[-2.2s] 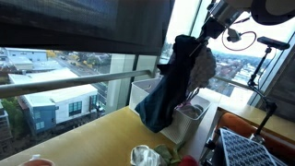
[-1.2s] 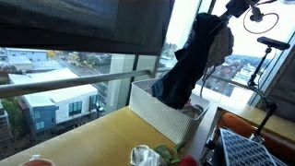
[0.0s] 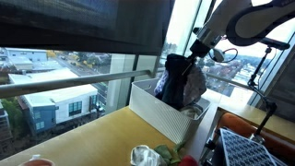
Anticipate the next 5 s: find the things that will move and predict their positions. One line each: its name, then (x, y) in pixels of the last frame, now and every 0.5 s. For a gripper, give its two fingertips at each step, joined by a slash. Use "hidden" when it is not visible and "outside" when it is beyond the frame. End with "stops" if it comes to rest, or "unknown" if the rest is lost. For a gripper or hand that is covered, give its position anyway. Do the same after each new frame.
dark teal garment: (173, 85) (168, 93) (164, 99) (164, 99) (164, 99) (164, 99) (164, 99) (164, 99) hidden hidden (164, 99)
lavender patterned garment: (186, 85) (176, 89) (169, 92) (170, 94) hidden hidden hidden hidden hidden hidden (170, 94)
small white cloth: (146, 158) (146, 158) (146, 158) (146, 158) (146, 158) (146, 158) (144, 159) (139, 161) (131, 164) (140, 124) (152, 81)
gripper: (163, 72)/(162, 73) (159, 74)/(156, 77) (158, 60)/(152, 65) (147, 79)/(141, 91) (139, 144)/outside (135, 163)/outside outside outside outside (99, 160)/(97, 164) (127, 80)/(126, 82)

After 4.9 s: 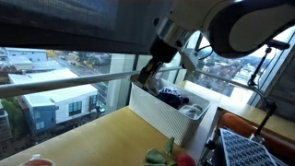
small white cloth: (149, 84) (168, 82) (176, 94) (175, 96) (175, 96) (175, 96) (175, 96) (175, 96) hidden hidden hidden
red plush radish with green leaves: (173, 159) (173, 159) (173, 159) (173, 159) (173, 159) (173, 159) (172, 159) (160, 161) (142, 120) (147, 109) (156, 103)
gripper: (122, 86)/(121, 87) (152, 75)/(151, 76) (162, 79)/(158, 83) (163, 108)/(157, 129) (170, 155)/outside (170, 153)/outside (174, 162)/outside outside (130, 137)/(127, 143) (152, 60)/(150, 63) (165, 62)/(160, 66)

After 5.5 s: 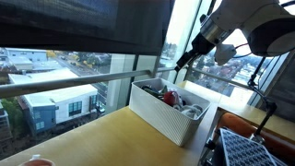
pink garment with orange trim: (38, 163) (38, 163) (38, 163) (38, 163) (34, 163) (70, 142) (108, 117) (149, 76) (181, 76) (192, 96) (190, 100)
gripper: (170, 60)/(159, 68) (154, 80)/(143, 94) (116, 134)/outside outside outside outside (85, 116)/(83, 118) (135, 61)/(134, 62) (175, 59)/(175, 60) (183, 81)/(180, 84) (187, 79)/(181, 84)

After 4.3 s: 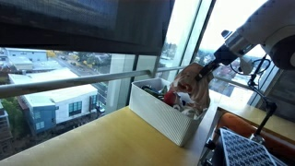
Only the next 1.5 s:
pink garment with orange trim: (192, 88) (191, 99) stops
gripper: (182, 75)/(180, 76) (185, 81)/(180, 86) (188, 80)/(182, 86) (188, 80)/(182, 86)

